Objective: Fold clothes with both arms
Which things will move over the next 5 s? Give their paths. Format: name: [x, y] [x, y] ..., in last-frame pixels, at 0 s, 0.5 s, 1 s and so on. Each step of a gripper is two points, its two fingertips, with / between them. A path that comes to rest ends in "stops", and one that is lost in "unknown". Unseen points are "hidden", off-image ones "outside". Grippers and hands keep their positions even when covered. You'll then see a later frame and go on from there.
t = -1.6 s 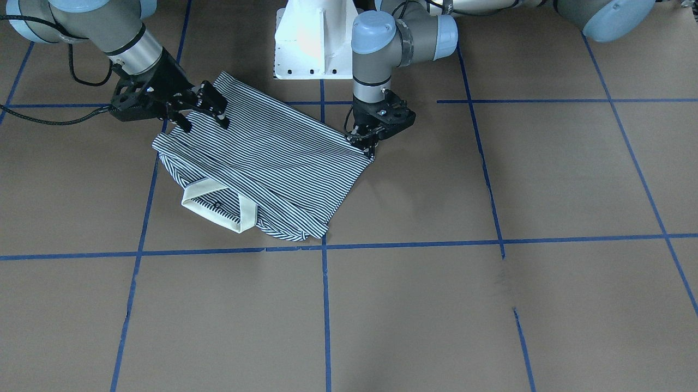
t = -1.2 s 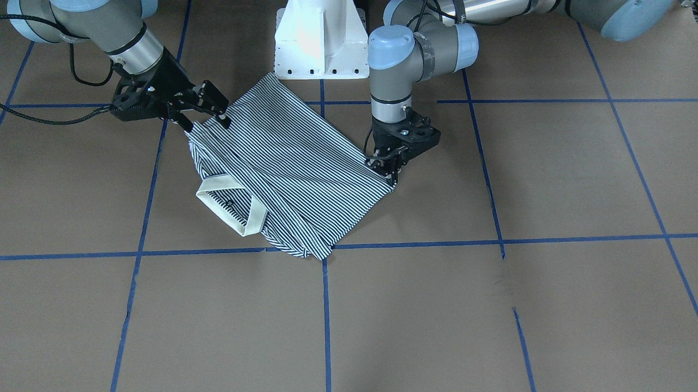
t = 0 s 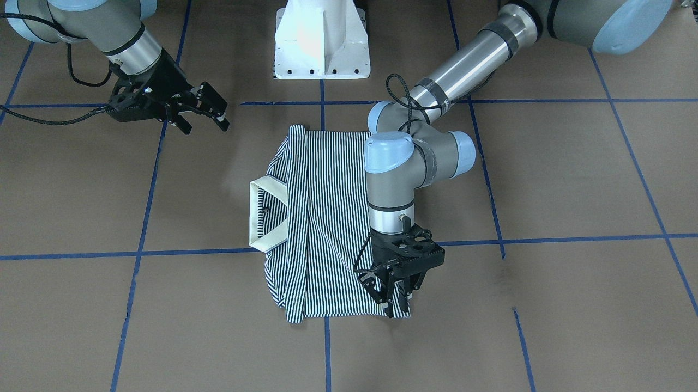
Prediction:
robot's left gripper: [398, 312]/[393, 314] [428, 315]/[388, 327] [426, 270]/[385, 276] [425, 195]/[384, 196] [433, 174]/[391, 173] [435, 171]/[394, 170] [434, 171]/[394, 169] [433, 170]/[392, 169] [430, 169]/[390, 167] [429, 168]/[388, 166] [423, 166]/[382, 163]
robot's right gripper: [227, 129]/[192, 133] [227, 132]/[192, 135] [244, 139]/[206, 139] [285, 149]/[246, 149] [314, 150]/[277, 148] [314, 146]/[279, 146] [312, 144]/[278, 144] [308, 143]/[274, 142] [303, 145]/[268, 145] [289, 150]/[253, 149] [254, 147]/[217, 146]

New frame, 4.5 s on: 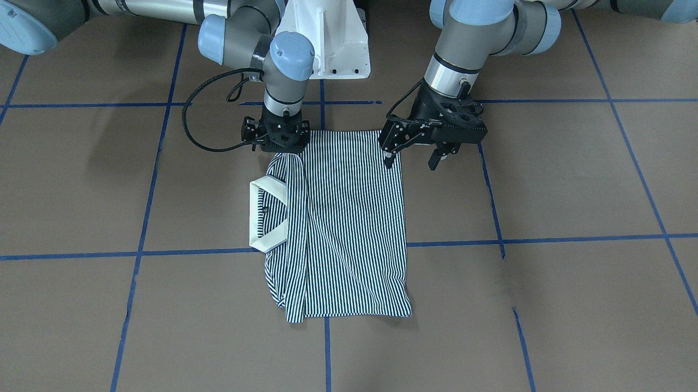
robot's right gripper: [291, 150]/[255, 149] [257, 148]/[220, 147] [274, 146]/[236, 147] [299, 153]/[263, 156] [297, 156]/[262, 159] [289, 159]/[253, 162] [254, 165]/[217, 168] [240, 175]/[200, 179] [288, 209]/[250, 216] [296, 219]/[258, 226] [269, 234]/[230, 242]

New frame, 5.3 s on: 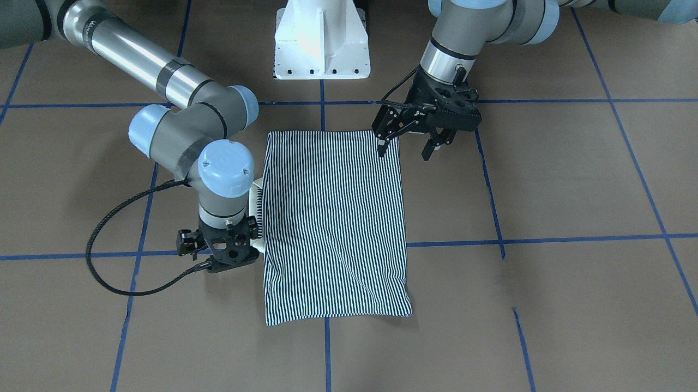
robot's left gripper: [422, 159]/[381, 155] [426, 156]/[387, 153] [409, 135]/[377, 144] [401, 128]/[374, 142] [403, 132]/[377, 147] [399, 136]/[382, 146] [391, 139]/[390, 139] [389, 134]/[388, 135] [389, 134]/[388, 134] [387, 131]/[386, 131] [386, 129]/[384, 129]
robot's right gripper: [235, 249]/[193, 259] [247, 246]/[202, 258] [265, 206]/[221, 215] [268, 198]/[224, 205] [267, 198]/[223, 205] [266, 198]/[222, 205] [265, 198]/[221, 205] [269, 189]/[226, 195] [301, 153]/[265, 146] [312, 145]/[286, 126] [311, 148]/[290, 126]

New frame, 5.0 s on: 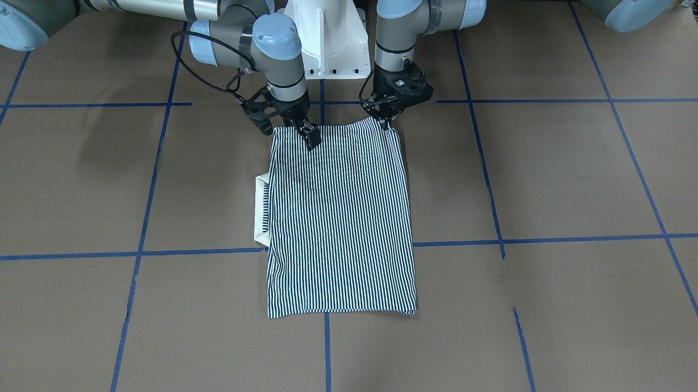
striped shirt with white collar: [338, 220] [338, 220] [338, 220] [338, 220] [338, 218] [337, 214] [335, 209] [335, 203] [336, 194] [337, 185] [337, 195]
robot's left gripper: [386, 129]/[384, 129] [386, 129]/[385, 130] [386, 129]/[385, 130] [386, 129]/[385, 129] [386, 129]/[385, 129] [385, 128]/[384, 129] [384, 126]/[383, 127] [374, 97]/[373, 97] [372, 80]/[371, 80] [379, 103]/[378, 103] [375, 113]/[374, 113]
robot's right gripper: [311, 148]/[290, 126] [312, 146]/[292, 123] [313, 148]/[293, 125] [311, 149]/[293, 127] [305, 144]/[296, 134] [303, 138]/[300, 136] [303, 135]/[302, 134] [297, 111]/[295, 110] [297, 102]/[296, 101] [296, 128]/[294, 127] [298, 137]/[296, 135]

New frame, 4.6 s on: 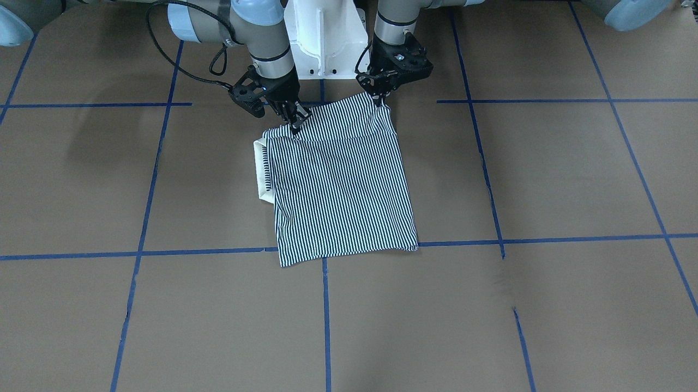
striped shirt with white collar: [337, 183] [337, 198] [336, 214] [336, 224] [336, 224] [336, 224] [336, 224] [336, 224] [336, 225] [337, 227] [339, 230]
robot's left gripper: [378, 105]/[377, 105] [377, 116]/[375, 116] [392, 176]/[390, 177] [457, 241]/[429, 249] [464, 242]/[427, 252] [427, 224]/[394, 232] [419, 227]/[397, 233] [414, 234]/[399, 238] [410, 240]/[397, 243] [412, 249]/[411, 249] [423, 256]/[423, 256]
robot's right gripper: [296, 132]/[295, 131] [298, 140]/[296, 138] [310, 195]/[308, 194] [309, 278]/[293, 266] [301, 299]/[268, 276] [264, 310]/[227, 287] [248, 312]/[212, 289] [244, 312]/[208, 288] stops

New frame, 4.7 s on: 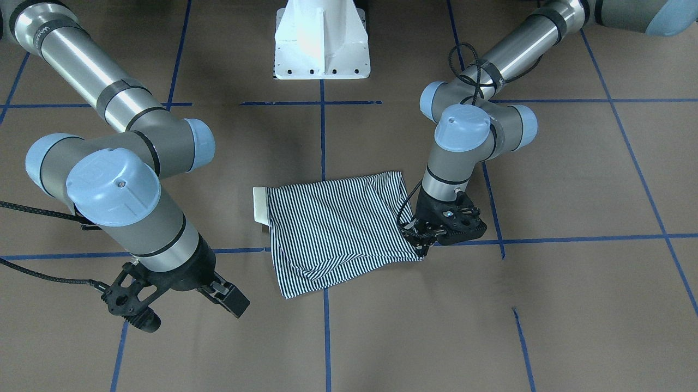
robot's left gripper: [420, 254]/[419, 254] [425, 257]/[424, 258] [466, 266]/[433, 272] [570, 275]/[524, 276] outside/[683, 230] outside outside outside outside stops
robot's right gripper: [241, 312]/[205, 289] [237, 313]/[201, 290] [203, 323]/[165, 301] [65, 316]/[22, 304] outside outside outside outside outside outside outside

